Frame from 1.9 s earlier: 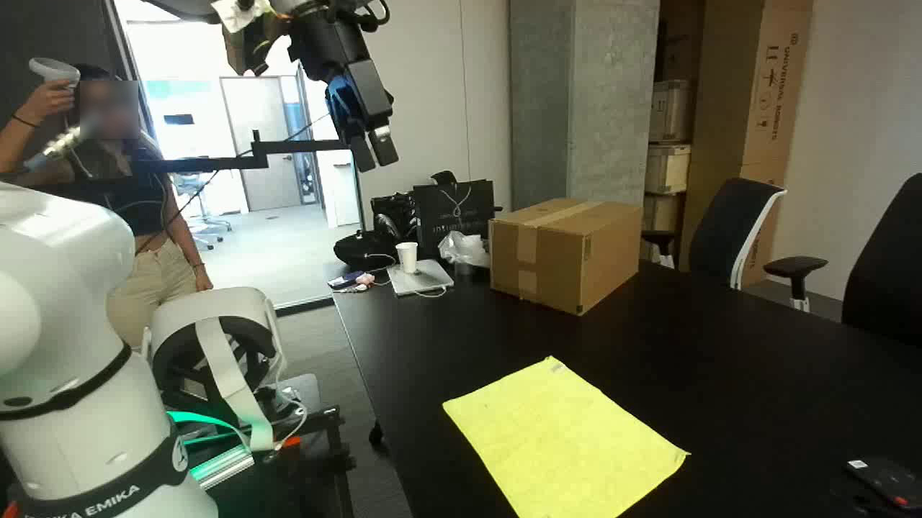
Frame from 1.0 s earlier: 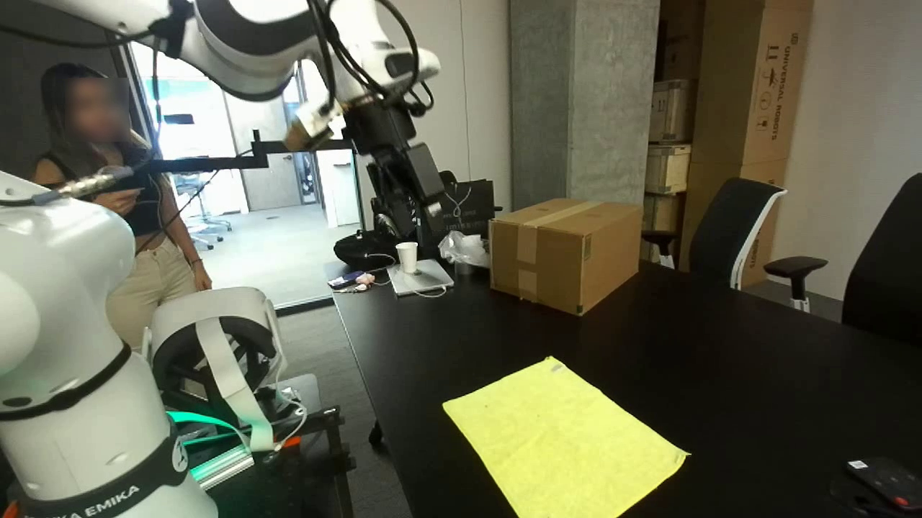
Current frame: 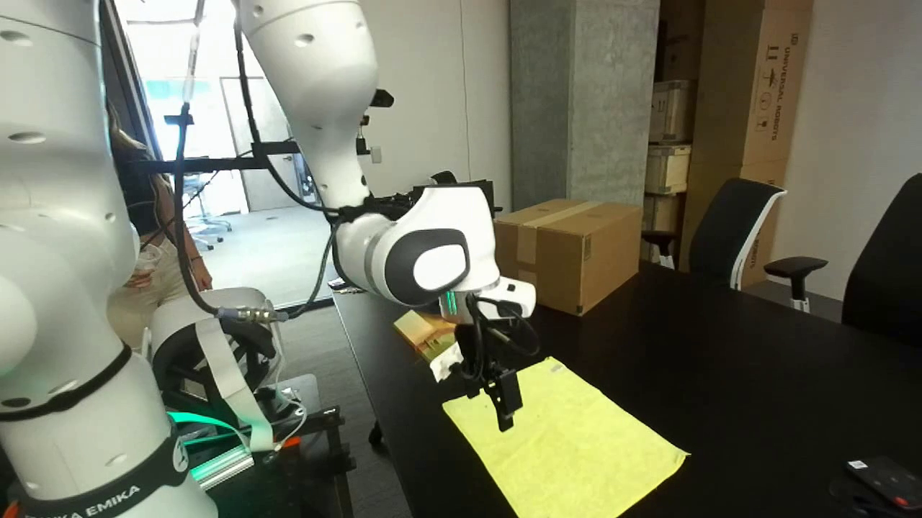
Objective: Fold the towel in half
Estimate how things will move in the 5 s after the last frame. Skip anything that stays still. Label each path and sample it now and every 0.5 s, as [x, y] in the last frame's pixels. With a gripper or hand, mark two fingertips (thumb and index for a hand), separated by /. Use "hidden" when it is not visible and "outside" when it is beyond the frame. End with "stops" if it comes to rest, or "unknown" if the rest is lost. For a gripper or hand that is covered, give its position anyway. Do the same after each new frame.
yellow towel: [562, 442] [562, 442] [562, 442] [562, 442] [562, 442] [562, 442] [562, 442] [561, 448] [556, 462] [551, 462] [561, 463]
white VR controller: [145, 262] [139, 271] [121, 276] [112, 290] [112, 301] [123, 305] [125, 298] hidden hidden hidden [128, 263]
human hand on the left: [144, 270]/[151, 279] [140, 277]/[150, 285] [124, 283]/[132, 291] [118, 293]/[127, 299] [117, 304]/[127, 310] [122, 309]/[135, 313] [122, 304]/[134, 308] outside outside outside [140, 269]/[153, 276]
gripper: [507, 425]/[475, 396] [514, 478]/[489, 443] [513, 500]/[494, 460] [547, 515]/[526, 469] outside/[541, 473] outside/[534, 505] outside/[531, 508] outside outside outside [582, 492]/[581, 491]

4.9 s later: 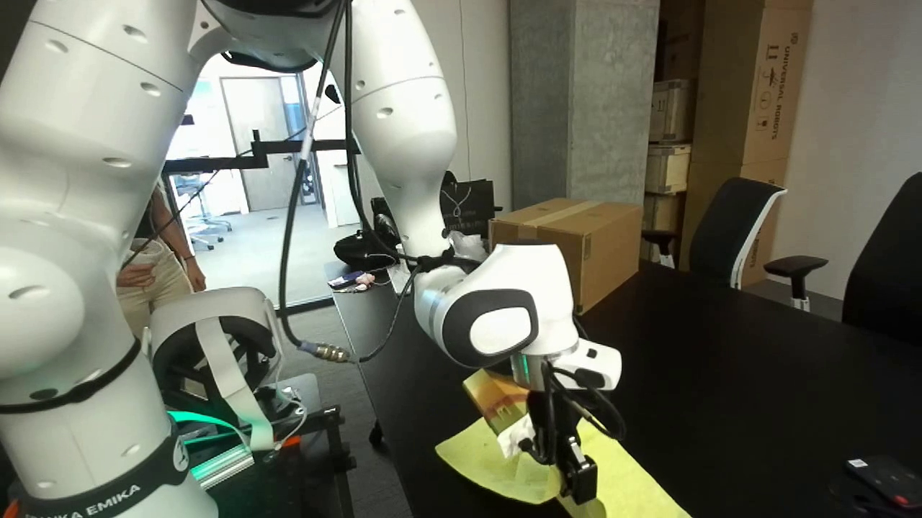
yellow towel: [560, 463] [563, 463] [566, 463] [568, 463] [568, 463] [568, 463] [568, 463] [568, 465] [563, 464] [568, 461] [578, 455]
white VR controller: [127, 265] [135, 255] [144, 244] [147, 248] [148, 260] [143, 269] [138, 270] [144, 252] [160, 231] [187, 235] [212, 239]
human hand on the left: [140, 270]/[153, 278] [144, 260]/[157, 266] [148, 249]/[161, 254] [150, 254]/[164, 259] [151, 269]/[167, 275] [145, 277]/[158, 286] [139, 279]/[152, 286] [145, 258]/[157, 264] [161, 237]/[174, 240] [187, 242]/[201, 245] [211, 247]/[226, 249]
gripper: [570, 499]/[570, 498] [634, 456]/[632, 453] [651, 470]/[632, 448] [576, 441]/[553, 416] [508, 431]/[486, 407] [508, 473]/[486, 442] [512, 488]/[490, 453] [502, 488]/[491, 469] [474, 482]/[473, 480] [497, 440]/[497, 440] [539, 393]/[538, 393]

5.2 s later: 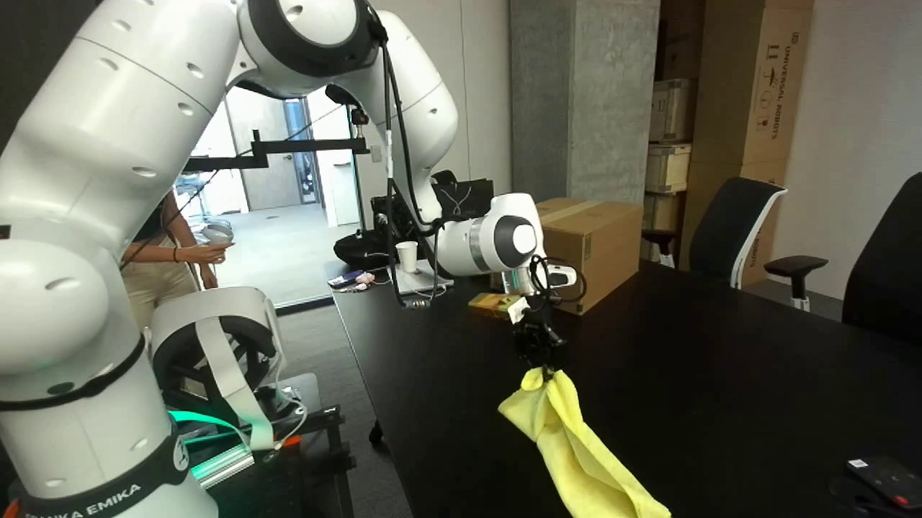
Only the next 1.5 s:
white VR controller: [215, 237] hidden hidden [48, 37]
human hand on the left: [215, 246]/[230, 246] outside outside [50, 46]/[65, 55]
gripper: [550, 384]/[547, 383] [577, 372]/[557, 365] [570, 322]/[540, 314] [517, 251]/[494, 252]

